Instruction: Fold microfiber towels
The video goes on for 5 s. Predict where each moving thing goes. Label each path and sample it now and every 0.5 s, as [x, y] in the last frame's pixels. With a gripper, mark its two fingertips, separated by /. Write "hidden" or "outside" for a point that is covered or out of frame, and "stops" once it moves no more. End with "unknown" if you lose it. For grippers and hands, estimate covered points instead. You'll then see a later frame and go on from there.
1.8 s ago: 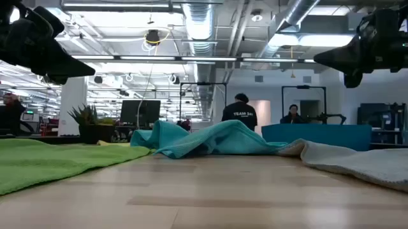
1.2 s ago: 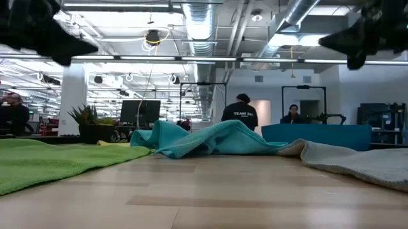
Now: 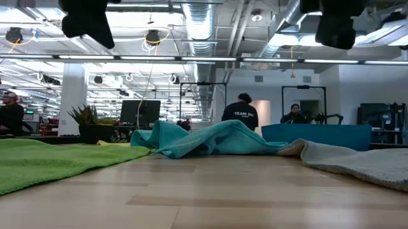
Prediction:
teal microfiber towel: [205, 140] [205, 140] [205, 140] [205, 140] [205, 140] [205, 140] [205, 140] [205, 140] [205, 140] [206, 139] [211, 131]
robot's left gripper: [113, 48]/[113, 48] [112, 61]/[112, 61] [111, 64]/[116, 59] [107, 65]/[116, 57] [105, 65]/[114, 57] [105, 66]/[114, 57] [105, 66]/[114, 57] [105, 66]/[114, 57] [105, 66]/[114, 57] [105, 66]/[114, 57] [118, 67]/[124, 59]
robot's right gripper: [315, 40]/[315, 43] [282, 60]/[284, 67] [252, 68]/[254, 83] [228, 103]/[233, 114] [231, 115]/[223, 122] [236, 139]/[227, 145] [237, 137]/[228, 141] [234, 140]/[225, 144] [230, 141]/[228, 142] [237, 136]/[237, 136] [226, 101]/[226, 101]

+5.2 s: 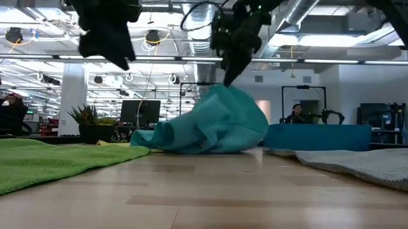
teal microfiber towel: [213, 127] [215, 122] [215, 120] [215, 120] [215, 120] [215, 121] [215, 121] [215, 121] [215, 120] [214, 119] [201, 107]
robot's left gripper: [131, 68]/[136, 60] [163, 81]/[167, 74] [166, 100]/[169, 96] [191, 109]/[193, 105] [191, 110]/[194, 107] [190, 113]/[192, 109] [195, 125]/[196, 121] [197, 121]/[197, 116] [204, 108]/[203, 104] [202, 107]/[202, 107] [175, 74]/[175, 74]
robot's right gripper: [226, 84]/[226, 84] [224, 70]/[224, 71] [223, 70]/[222, 70] [223, 69]/[223, 69] [223, 70]/[223, 70] [223, 70]/[223, 70] [223, 70]/[223, 70] [223, 70]/[223, 70] [223, 70]/[223, 70] [224, 71]/[224, 71] [226, 59]/[226, 59]

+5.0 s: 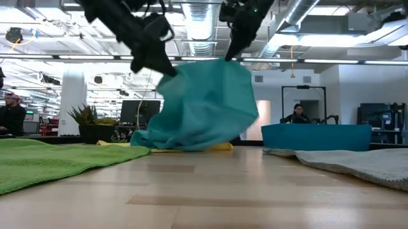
teal microfiber towel: [201, 107] [188, 87] [189, 79] [193, 82] [197, 78] [199, 81] [189, 79] [190, 83] [195, 84] [194, 91] [189, 103]
robot's left gripper: [175, 74]/[175, 74] [173, 41]/[173, 41] [168, 37]/[168, 37] [168, 33]/[168, 33] [170, 13]/[170, 13] [167, 18]/[167, 18] [168, 21]/[168, 21] [163, 27]/[163, 27] [160, 22]/[160, 22] [146, 24]/[146, 24] [135, 40]/[135, 40]
robot's right gripper: [226, 59]/[226, 59] [218, 49]/[218, 49] [222, 42]/[222, 42] [221, 40]/[221, 40] [230, 24]/[230, 24] [231, 28]/[231, 28] [226, 34]/[226, 34] [232, 38]/[232, 38] [246, 42]/[246, 43] [265, 66]/[265, 66] [273, 73]/[273, 74]

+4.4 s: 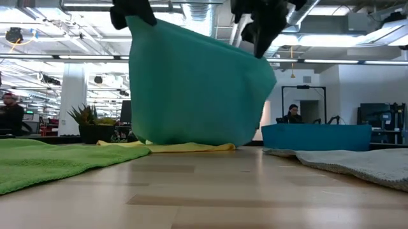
teal microfiber towel: [195, 88] [190, 101] [185, 113] [183, 124] [191, 134] [193, 134] [187, 138] stops
robot's left gripper: [148, 25]/[148, 25] [133, 32]/[133, 32] [131, 75]/[131, 75] [138, 89]/[138, 89] [140, 119]/[140, 119] [138, 123]/[138, 123] [135, 123]/[138, 123] [136, 105]/[141, 105] [131, 78]/[131, 78] [128, 111]/[128, 118] [142, 127]/[142, 135]
robot's right gripper: [260, 62]/[260, 62] [278, 74]/[278, 74] [241, 81]/[241, 82] [231, 114]/[231, 114] [231, 116]/[231, 116] [225, 113]/[225, 113] [226, 113]/[226, 112] [228, 101]/[226, 98] [230, 61]/[227, 61] [233, 44]/[229, 45] [232, 46]/[228, 47]

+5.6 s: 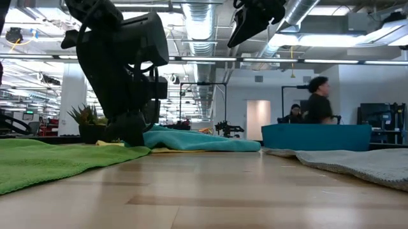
teal microfiber towel: [186, 140] [187, 140] [188, 140] [188, 141] [189, 140] [189, 140] [182, 135] [179, 135] [178, 137] [175, 135] [173, 130]
yellow microfiber towel: [168, 146] [168, 147] [167, 147] [167, 147] [167, 146] [166, 146] [157, 141] [154, 142] stops
robot's left gripper: [141, 143]/[142, 151] [153, 127]/[153, 135] [153, 129]/[153, 138] [141, 139]/[141, 148] [140, 141]/[140, 150] [139, 149]/[139, 150] [139, 132]/[139, 132] [135, 136]/[135, 136] [136, 134]/[135, 137] [125, 139]/[125, 139] [141, 110]/[141, 110]

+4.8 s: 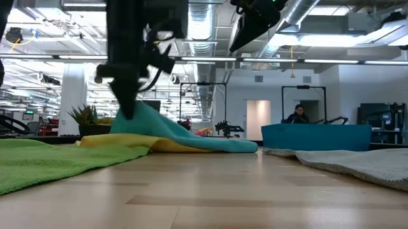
teal microfiber towel: [171, 131] [174, 129] [181, 126] [196, 130] [207, 133] [212, 131] [215, 129] [217, 133] [218, 135] [220, 137] [221, 139]
robot's left gripper: [129, 118]/[129, 118] [152, 110]/[152, 110] [181, 100]/[181, 100] [203, 98]/[203, 98] [215, 118]/[215, 118] [229, 103]/[229, 103] [238, 106]/[238, 106] [243, 114]/[243, 114] [242, 124]/[242, 124] [246, 119]/[244, 121] [245, 104]/[244, 106]
robot's right gripper: [232, 50]/[231, 51] [236, 53]/[234, 54] [244, 52]/[243, 54] [261, 37]/[260, 40] [261, 38]/[261, 41] [261, 39]/[261, 42] [264, 40]/[263, 43] stops

